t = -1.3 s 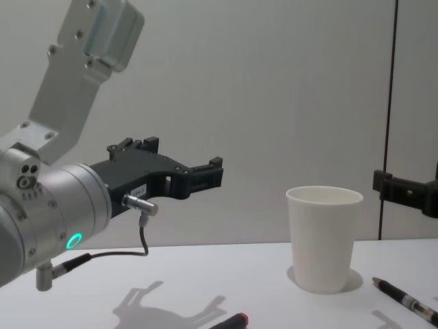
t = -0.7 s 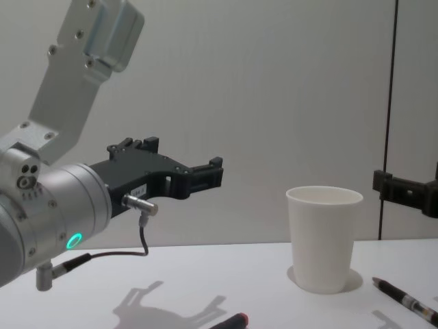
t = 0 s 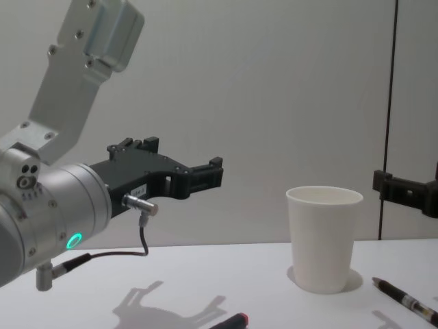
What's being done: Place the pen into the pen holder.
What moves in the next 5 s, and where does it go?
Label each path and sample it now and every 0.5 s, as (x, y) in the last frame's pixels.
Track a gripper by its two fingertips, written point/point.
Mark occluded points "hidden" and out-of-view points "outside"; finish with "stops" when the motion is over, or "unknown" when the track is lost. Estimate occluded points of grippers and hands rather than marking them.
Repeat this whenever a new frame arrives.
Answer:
right gripper: (378, 178)/(437, 169) (383, 180)/(437, 171) (388, 182)/(437, 173) (395, 187)/(437, 178) (407, 204)/(437, 195) (415, 224)/(437, 214) (408, 253)/(437, 242) (400, 280)/(437, 267) (389, 293)/(437, 280) (379, 307)/(437, 293) (385, 307)/(435, 295)

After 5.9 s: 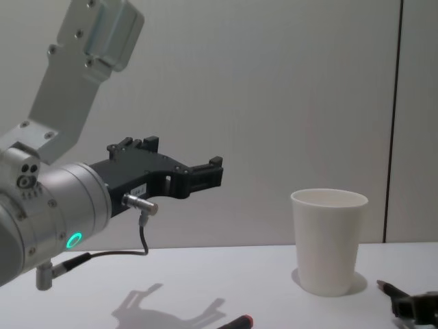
black ballpoint pen: (413, 304) (412, 303) (412, 302) (412, 301) (413, 277) (413, 253) (414, 229) (416, 160) (405, 86) (388, 73) (368, 79)
right gripper: (396, 306)/(430, 297) (400, 305)/(427, 297) (404, 304)/(425, 296) (409, 303)/(423, 296) (409, 279)/(423, 272) (409, 255)/(423, 247) (409, 230)/(423, 223) (412, 161)/(426, 154) (401, 88)/(416, 80) (384, 75)/(399, 68) (364, 82)/(379, 74)

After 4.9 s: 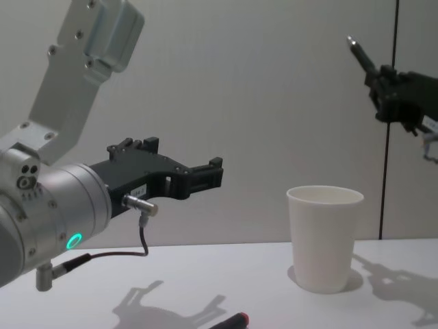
black ballpoint pen: (374, 75) (342, 95) (322, 113) (305, 127) (301, 156) (306, 198) (304, 218) stops
right gripper: (370, 78)/(385, 71) (338, 96)/(352, 88) (318, 113)/(331, 106) (302, 128)/(315, 121) (290, 141)/(306, 133) (279, 151)/(311, 137) (283, 150)/(330, 132) (309, 136)/(362, 122) (329, 141)/(385, 129) (348, 151)/(405, 141) (369, 167)/(430, 158)

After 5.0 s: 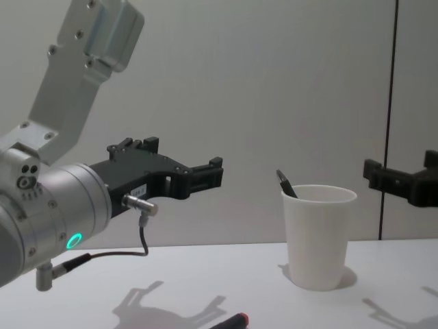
left gripper: (153, 143)/(218, 163) (153, 143)/(218, 163) (155, 143)/(220, 163) (155, 154)/(218, 173) (144, 184)/(207, 205) (145, 223)/(208, 249) (145, 263)/(209, 294) (145, 302)/(209, 328) (143, 325)/(206, 328) (139, 328)/(203, 328) (140, 328)/(204, 328)
right gripper: (369, 167)/(430, 158) (378, 178)/(437, 169) stops

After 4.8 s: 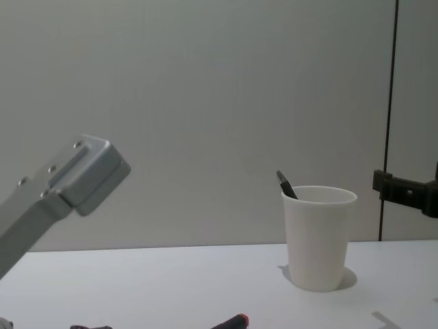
black marker with red ends: (230, 324) (230, 324) (230, 324) (230, 324) (229, 324) (227, 324) (222, 324) (180, 301) (190, 243) (209, 197) (234, 175)
left gripper: (139, 328)/(203, 328) (141, 328)/(205, 328) (142, 328)/(206, 328) (141, 328)/(205, 328) (148, 328)/(192, 328) (155, 328)/(180, 328) (159, 328)/(174, 328) (155, 303)/(171, 313) (168, 243)/(185, 253) (189, 197)/(206, 207) (213, 176)/(230, 186)

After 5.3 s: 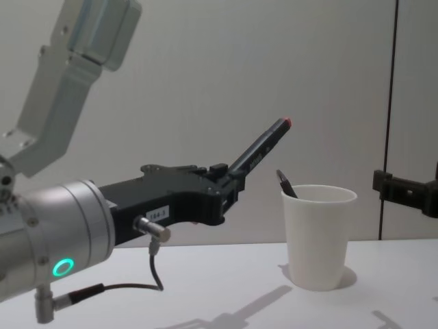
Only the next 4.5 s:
black marker with red ends: (243, 169) (248, 170) (265, 169) (282, 167) (290, 166) stops
left gripper: (222, 169)/(239, 179) (231, 170)/(248, 179) (247, 169)/(264, 178) (262, 168)/(280, 177) (270, 167)/(288, 177) stops
right gripper: (378, 178)/(437, 169) (378, 178)/(437, 169) (378, 178)/(437, 169) (378, 178)/(437, 169) (376, 167)/(436, 162) (374, 145)/(433, 155) (372, 121)/(421, 154) (357, 116)/(392, 167) (327, 116)/(355, 177) (305, 110)/(331, 174)

